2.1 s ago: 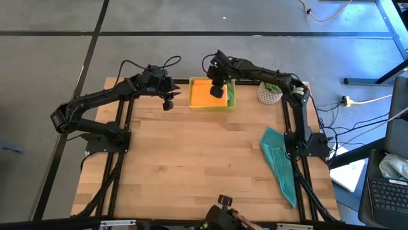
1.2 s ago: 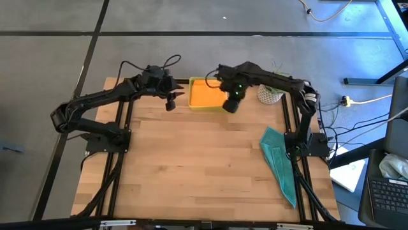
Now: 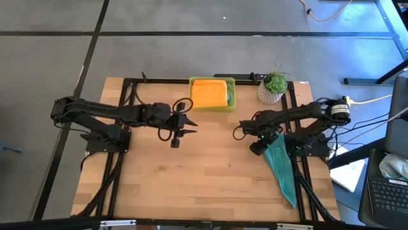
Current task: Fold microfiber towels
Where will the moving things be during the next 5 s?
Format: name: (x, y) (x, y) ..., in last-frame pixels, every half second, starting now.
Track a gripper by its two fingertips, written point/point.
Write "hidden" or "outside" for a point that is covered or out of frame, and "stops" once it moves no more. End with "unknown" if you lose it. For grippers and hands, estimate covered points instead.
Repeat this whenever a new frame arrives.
teal microfiber towel: (279, 161) (270, 163) (236, 162) (227, 167) (227, 167) (227, 167) (226, 168) (224, 169) (219, 172) stops
robot's left gripper: (198, 126)/(197, 131) (196, 134)/(196, 139) (187, 142)/(186, 147) (188, 159)/(187, 164) (191, 162)/(190, 167) (191, 167)/(189, 173) (191, 166)/(190, 169) (190, 176)/(190, 176) (181, 178)/(181, 178) stops
robot's right gripper: (265, 149)/(270, 145) (254, 153)/(255, 151) (222, 162)/(222, 162) (217, 163)/(217, 163) (211, 162)/(210, 162) (210, 163)/(210, 162) (210, 163)/(210, 162) (213, 171)/(212, 170) (223, 194)/(223, 192) (208, 169)/(207, 167) (205, 165)/(204, 160)

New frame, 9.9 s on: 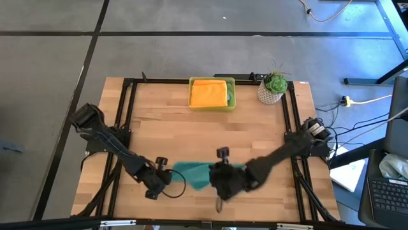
teal microfiber towel: (205, 173) (195, 188) (195, 175) (204, 158) (205, 153) (206, 156) (207, 161) (208, 165) stops
robot's left gripper: (167, 182)/(167, 182) (159, 189)/(159, 189) (157, 162)/(157, 162) (161, 146)/(161, 146) (175, 147)/(175, 147) (176, 146)/(176, 146) (178, 153)/(178, 153) (181, 151)/(180, 154) (184, 144)/(182, 150) (185, 147)/(184, 149) (182, 146)/(182, 146)
robot's right gripper: (209, 166)/(209, 166) (219, 189)/(219, 189) (219, 153)/(219, 153) (228, 127)/(228, 127) (225, 134)/(225, 134) (223, 164)/(223, 164) (227, 177)/(227, 177) (225, 176)/(225, 176) stops

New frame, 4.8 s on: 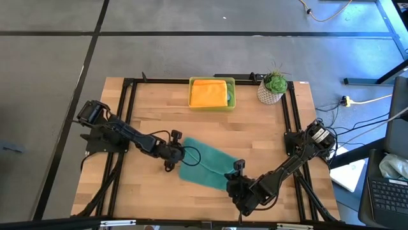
robot's left gripper: (184, 148)/(184, 148) (183, 147)/(183, 147) (180, 162)/(180, 162) (179, 174)/(179, 174) (179, 179)/(179, 179) (179, 177)/(179, 180) (182, 164)/(181, 167) (186, 151)/(185, 154) (187, 144)/(184, 150) (187, 151)/(185, 157) (186, 153)/(185, 156)
robot's right gripper: (225, 175)/(225, 175) (226, 174)/(226, 174) (233, 183)/(233, 183) (236, 185)/(236, 185) (237, 185)/(237, 185) (237, 187)/(238, 180) (240, 168)/(243, 162) (235, 165)/(236, 159) (232, 163)/(234, 153) stops

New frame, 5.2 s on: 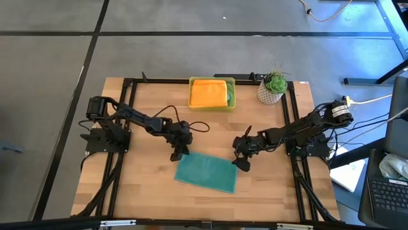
teal microfiber towel: (207, 172) (201, 169) (201, 168) (199, 163) (196, 159) (195, 157) (197, 161) stops
robot's left gripper: (186, 155)/(185, 156) (179, 153)/(179, 153) (179, 155)/(179, 155) (173, 159)/(173, 159) (173, 160)/(173, 160) (175, 169)/(175, 169) (177, 176)/(177, 176) (176, 177)/(176, 177) (180, 179)/(180, 179) (177, 180)/(177, 180) (175, 182)/(174, 183)
robot's right gripper: (233, 164)/(235, 154) (228, 160)/(231, 150) (222, 171)/(223, 164) (220, 153)/(221, 147) (217, 134)/(220, 128) (204, 171)/(203, 163) (200, 188)/(196, 180) (204, 192)/(200, 184) (196, 188)/(192, 180) (194, 186)/(193, 183) (195, 183)/(195, 182)

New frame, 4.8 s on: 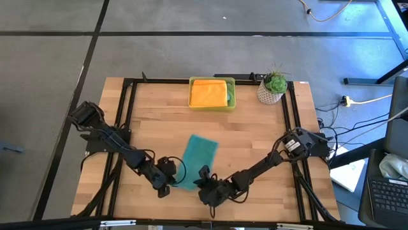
teal microfiber towel: (198, 162) (198, 162) (200, 158) (202, 150) (203, 146) (204, 143) (205, 143) (205, 143) (204, 139) (202, 126) (200, 97)
robot's left gripper: (175, 181)/(176, 182) (175, 179)/(175, 180) (175, 165)/(175, 166) (179, 164)/(179, 166) (179, 164)/(179, 166) (180, 165)/(179, 167) (180, 165)/(180, 167) (180, 165)/(179, 167) (177, 168)/(177, 170) (173, 172)/(173, 174) (173, 172)/(173, 174)
robot's right gripper: (194, 183)/(194, 183) (198, 177)/(198, 177) (198, 169)/(198, 169) (206, 150)/(206, 149) (209, 139)/(209, 138) (208, 141)/(210, 135) (208, 157)/(208, 146) (209, 155)/(208, 145) (206, 154)/(205, 149) (201, 133)/(202, 133) (201, 88)/(201, 88)

